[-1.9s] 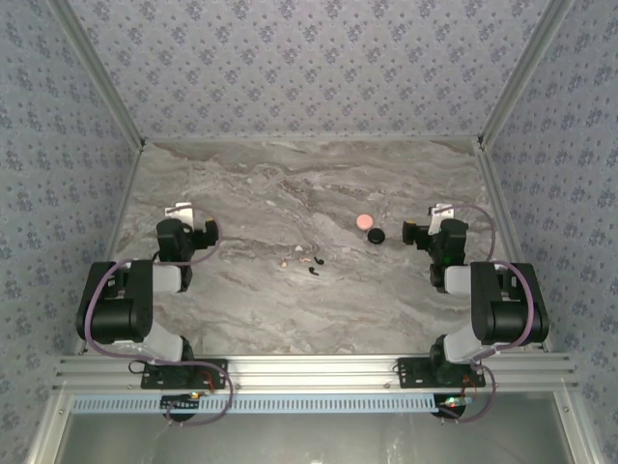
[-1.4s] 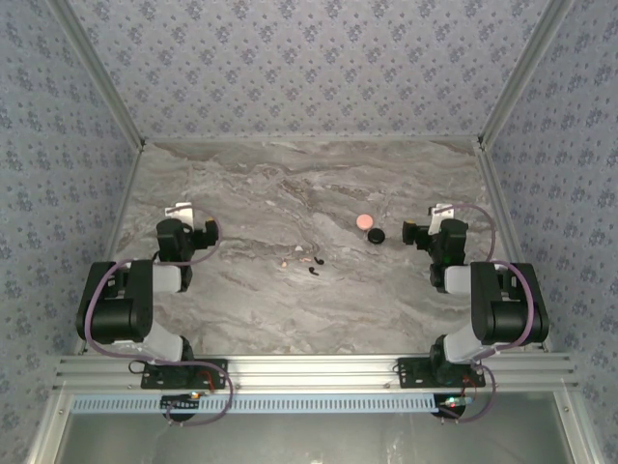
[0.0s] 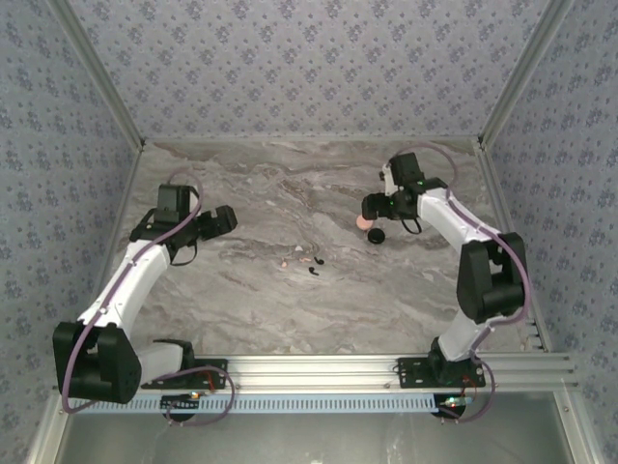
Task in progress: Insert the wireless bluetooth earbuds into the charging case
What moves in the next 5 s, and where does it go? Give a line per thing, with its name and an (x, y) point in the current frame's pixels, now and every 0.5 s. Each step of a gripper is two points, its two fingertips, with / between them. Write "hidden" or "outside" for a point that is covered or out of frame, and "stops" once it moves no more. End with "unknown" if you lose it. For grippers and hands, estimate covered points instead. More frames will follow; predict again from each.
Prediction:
pink round charging case: (364, 222) (364, 222) (364, 222) (364, 222) (357, 220) (338, 218) (331, 218) (325, 219) stops
robot's left gripper: (199, 230)/(230, 219) (202, 233)/(232, 221) (202, 233)/(232, 221) (202, 235)/(232, 223) (201, 236)/(232, 224) (203, 237)/(233, 224) (210, 239)/(239, 226) (244, 228)/(270, 218) (278, 217)/(295, 208) (293, 218)/(307, 210) (300, 220)/(312, 213)
robot's right gripper: (369, 211)/(394, 211) (358, 221)/(379, 219) (356, 221)/(377, 218) (354, 224)/(373, 221) (349, 218)/(365, 216) (325, 218)/(341, 218) (310, 219)/(331, 220) (316, 210)/(336, 213) (329, 206)/(339, 209) (327, 217)/(334, 219) (327, 216)/(333, 218)

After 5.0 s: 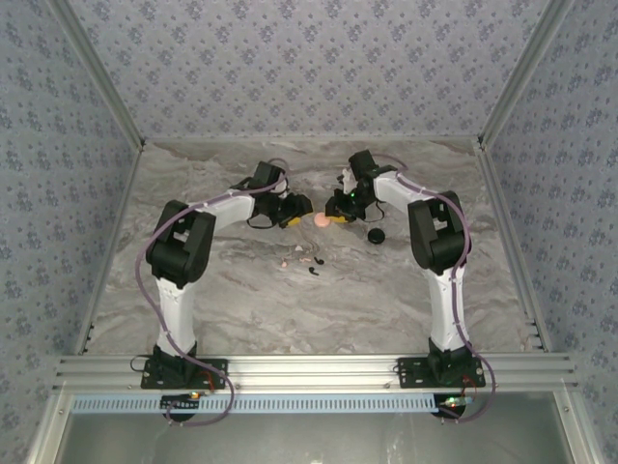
pink round charging case: (322, 219) (322, 219) (322, 219) (322, 219) (323, 219) (318, 215) (314, 211) (306, 179) (312, 180) stops
robot's left gripper: (300, 220)/(312, 213) (306, 222)/(316, 216) (312, 224)/(319, 218) (316, 219)/(322, 214) (317, 220)/(322, 215) (320, 222)/(324, 218) (312, 213)/(315, 211) (304, 176)/(306, 175) (311, 180)/(313, 181) (315, 184)/(316, 184) (315, 185)/(316, 185)
robot's right gripper: (327, 216)/(333, 218) (327, 217)/(332, 219) (326, 217)/(331, 219) (328, 217)/(332, 219) (328, 217)/(333, 219) (327, 217)/(332, 220) (340, 206)/(348, 211) (338, 179)/(346, 183) (322, 177)/(327, 177) (318, 180)/(320, 179) (319, 180)/(320, 180)

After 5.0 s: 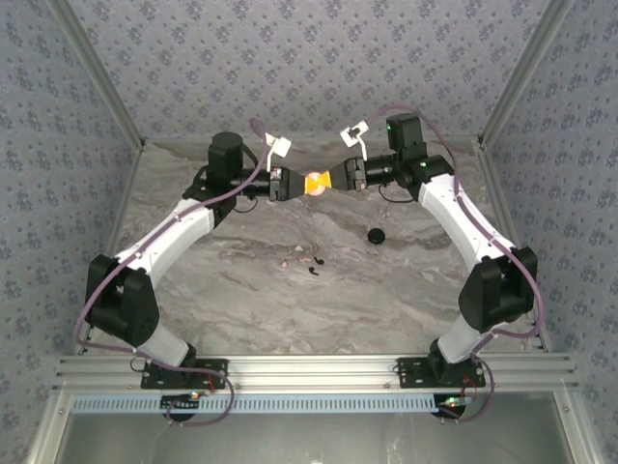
pink round charging case: (315, 184) (314, 178) (313, 175) (315, 174) (314, 176) (316, 185) (319, 191) (322, 194) (322, 196) (312, 203) (302, 209)
robot's left gripper: (315, 185)/(316, 185) (316, 185)/(319, 186) (315, 178)/(318, 180) (316, 178)/(318, 178) (313, 178)/(315, 180) (317, 190)/(320, 194) (321, 193)/(323, 197) (323, 195)/(325, 200) (325, 198)/(326, 203) (316, 200)/(318, 205) (303, 212)/(305, 217)
robot's right gripper: (319, 180)/(320, 180) (319, 174)/(320, 174) (319, 171)/(320, 171) (320, 170)/(321, 170) (328, 174)/(337, 172) (325, 191)/(336, 186) (325, 194)/(337, 188) (326, 190)/(338, 185) (335, 181)/(350, 177) (347, 194)/(362, 193) (322, 235)/(334, 233)

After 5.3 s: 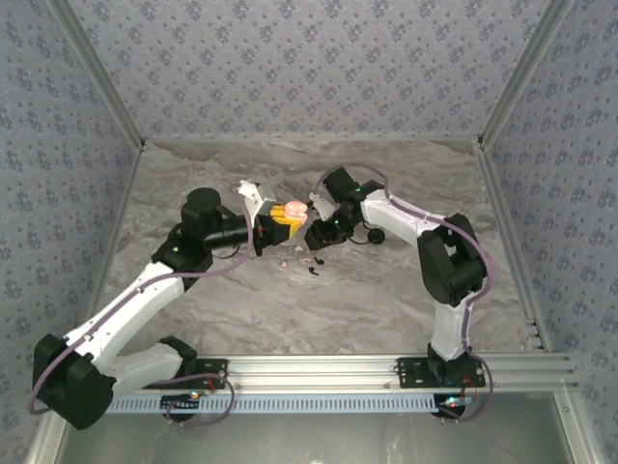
pink earbud: (305, 260) (305, 260) (305, 260) hidden (319, 242) (335, 241) (350, 241) stops
robot's right gripper: (309, 247)/(318, 245) (297, 253)/(305, 248) (299, 258)/(307, 252) (301, 261)/(307, 256) (307, 247)/(312, 245) (332, 230)/(337, 229) (346, 237)/(353, 236) (345, 238)/(355, 237) (344, 237)/(353, 236) stops

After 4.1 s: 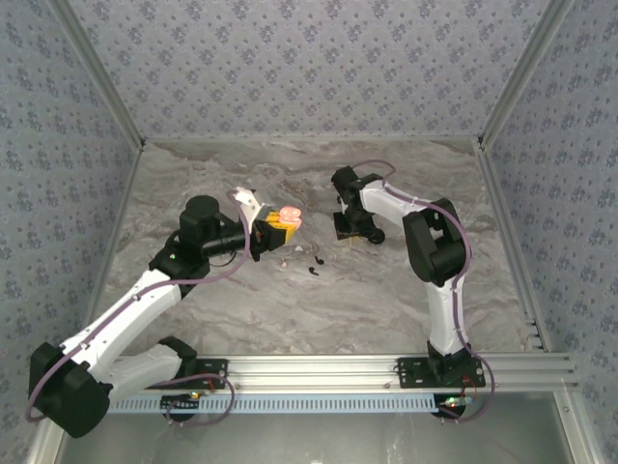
pink round charging case: (290, 218) (289, 216) (288, 215) (291, 213) (295, 211) (299, 208) (301, 204) stops
robot's left gripper: (290, 222)/(293, 227) (290, 222)/(293, 227) (289, 220)/(292, 224) (286, 214)/(290, 217) (291, 212)/(295, 214) (300, 211)/(303, 214) (304, 209)/(307, 212) (305, 207)/(307, 210) (305, 205)/(307, 208) stops
robot's right gripper: (344, 237)/(353, 236) (347, 237)/(351, 237) (343, 238)/(347, 237) (337, 218)/(341, 218) (333, 195)/(338, 194) (315, 182)/(320, 180) (303, 187)/(308, 185) (298, 190)/(303, 187) stops

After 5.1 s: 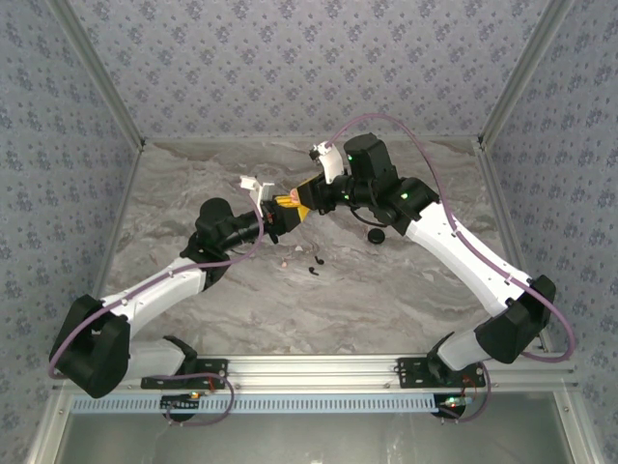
robot's right gripper: (297, 192)/(301, 189) (296, 193)/(300, 190) (295, 196)/(301, 192) (292, 200)/(304, 191) (296, 194)/(310, 186) (312, 192)/(319, 189) (310, 198)/(315, 196) (306, 202)/(311, 199) (303, 205)/(307, 202) stops

